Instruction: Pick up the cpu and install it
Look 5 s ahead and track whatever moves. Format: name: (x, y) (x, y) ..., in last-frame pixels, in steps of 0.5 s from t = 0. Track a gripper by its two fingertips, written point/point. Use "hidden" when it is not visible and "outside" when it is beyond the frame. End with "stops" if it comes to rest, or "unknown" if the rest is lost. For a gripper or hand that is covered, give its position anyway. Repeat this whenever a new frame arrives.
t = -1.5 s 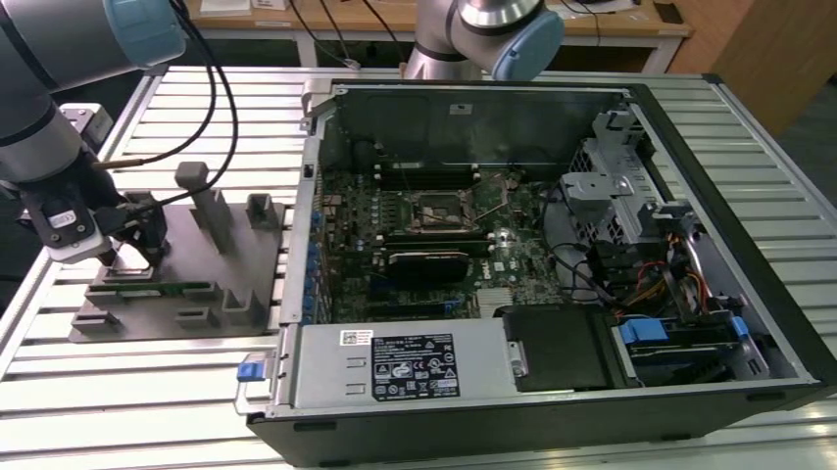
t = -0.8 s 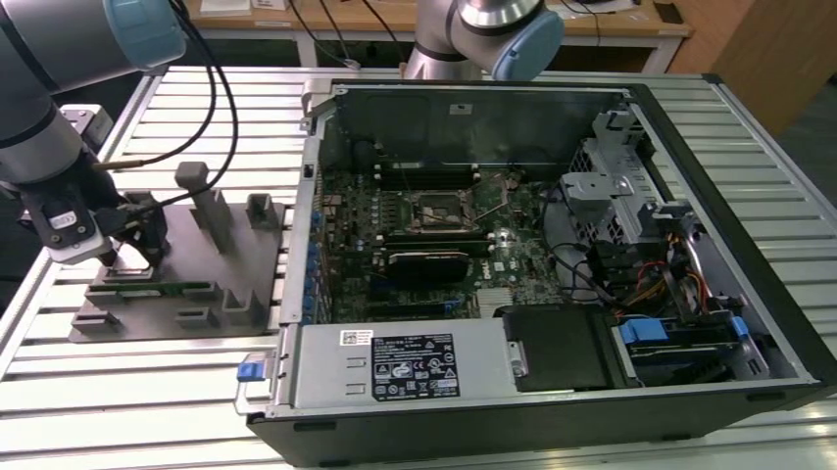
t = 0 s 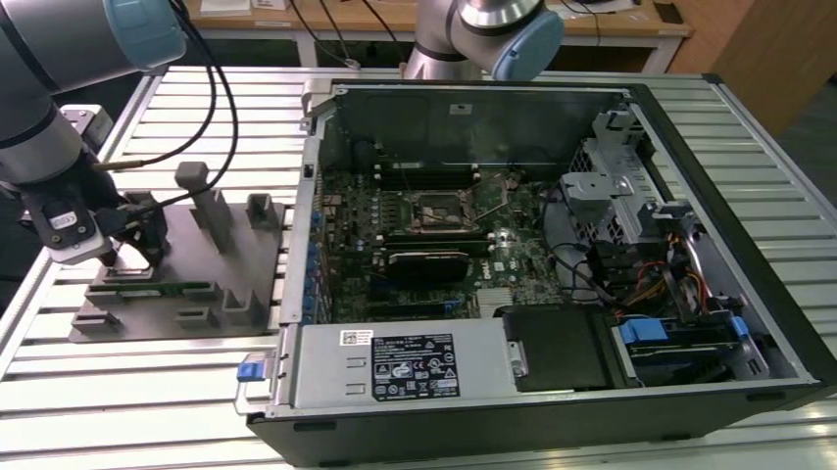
silver CPU chip: (132, 258) (131, 256) (129, 254) (128, 252) (126, 249) (124, 247) (124, 247) (124, 247) (123, 245) (121, 242) (118, 238)
gripper: (157, 259)/(116, 260) (155, 260)/(119, 260) (154, 259)/(119, 259) (150, 254)/(114, 254) (147, 249)/(110, 249) (147, 249)/(110, 249) (147, 249)/(109, 249) (147, 249)/(109, 249) (146, 248)/(109, 249) (143, 244)/(106, 245) (140, 240)/(102, 241)

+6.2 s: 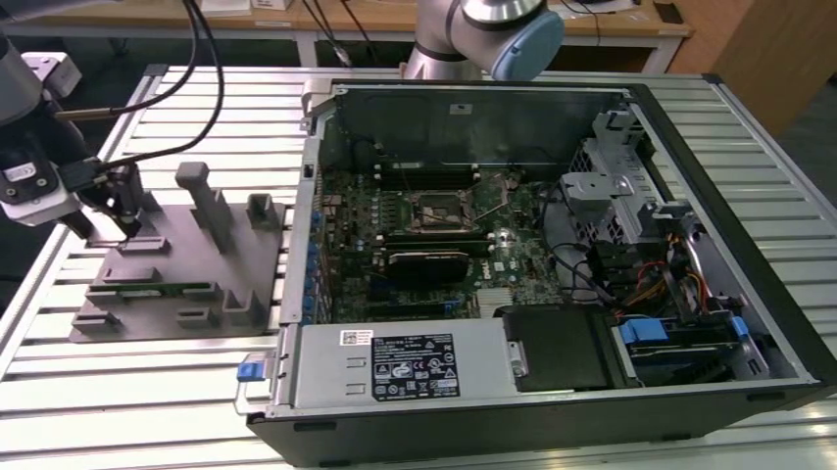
silver CPU chip: (109, 227) (103, 220) (97, 212) (88, 203) (76, 190) (66, 181) (55, 168) (44, 154) (35, 141) (26, 132) (21, 127)
gripper: (134, 231)/(94, 232) (129, 225)/(89, 225) (123, 217)/(82, 218) (117, 209)/(75, 210) (105, 193)/(61, 194) (97, 182)/(52, 183) (88, 171)/(41, 171) (79, 158)/(30, 159) (69, 146)/(19, 146) (61, 134)/(10, 135) (57, 130)/(6, 130)

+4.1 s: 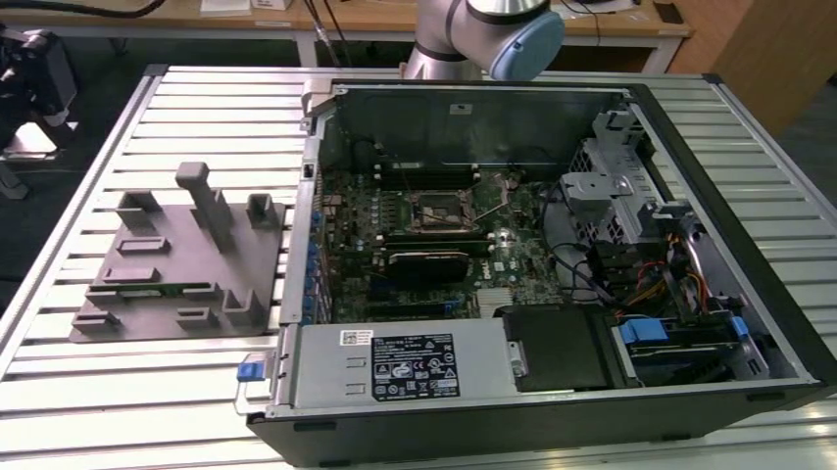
silver CPU chip: (33, 138) (24, 130) (22, 127) (25, 127) (38, 127) (58, 126) (82, 126) (106, 126) (131, 126) (156, 125) (182, 125)
gripper: (67, 143)/(17, 144) (59, 133)/(8, 133) (57, 130)/(6, 130) (58, 129)/(7, 130) (72, 129)/(20, 130) (91, 129)/(39, 130) (114, 129)/(63, 130) (137, 129)/(87, 129) (161, 129)/(111, 129) (186, 129)/(136, 129) (211, 129)/(162, 129)

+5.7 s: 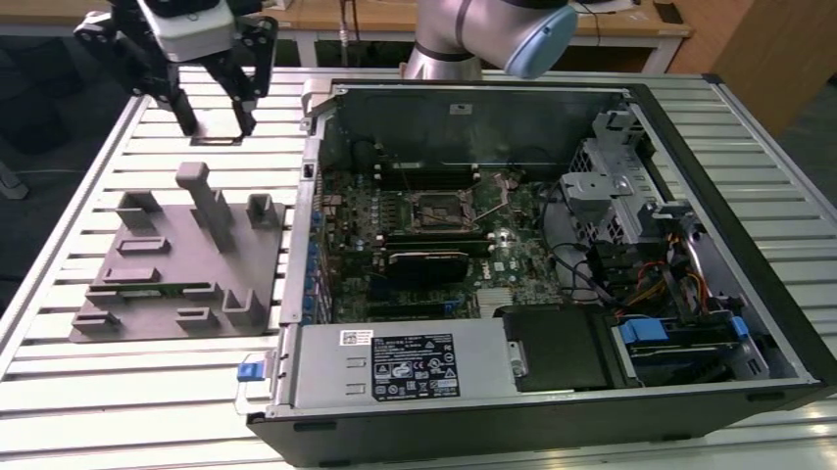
silver CPU chip: (218, 125) (243, 125) (269, 125) (294, 125) (318, 125) (342, 125) (366, 125) (390, 125) (415, 124) (432, 125) (439, 127)
gripper: (246, 130)/(197, 129) (270, 129)/(222, 129) (295, 130)/(247, 129) (319, 129)/(272, 129) (343, 129)/(296, 129) (367, 130)/(320, 129) (391, 130)/(345, 129) (415, 130)/(368, 129) (437, 130)/(391, 129) (460, 130)/(414, 129) (470, 130)/(425, 130)

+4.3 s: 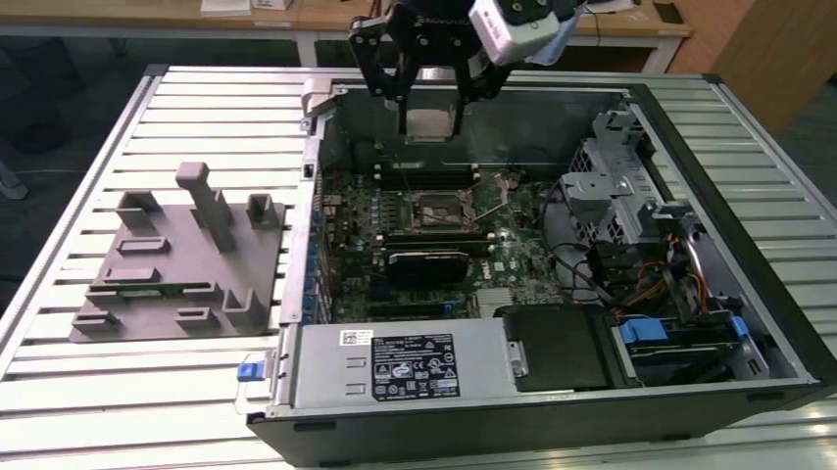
silver CPU chip: (429, 124) (436, 126) (443, 128) (450, 130) (451, 136) (451, 142) (451, 150) (450, 157) (450, 162) stops
gripper: (451, 130)/(405, 129) (468, 130)/(423, 129) (471, 131)/(426, 130) (473, 135)/(428, 135) (473, 141)/(429, 141) (472, 148)/(429, 148) (471, 154)/(429, 155) (470, 161)/(429, 161) (470, 166)/(429, 167) stops

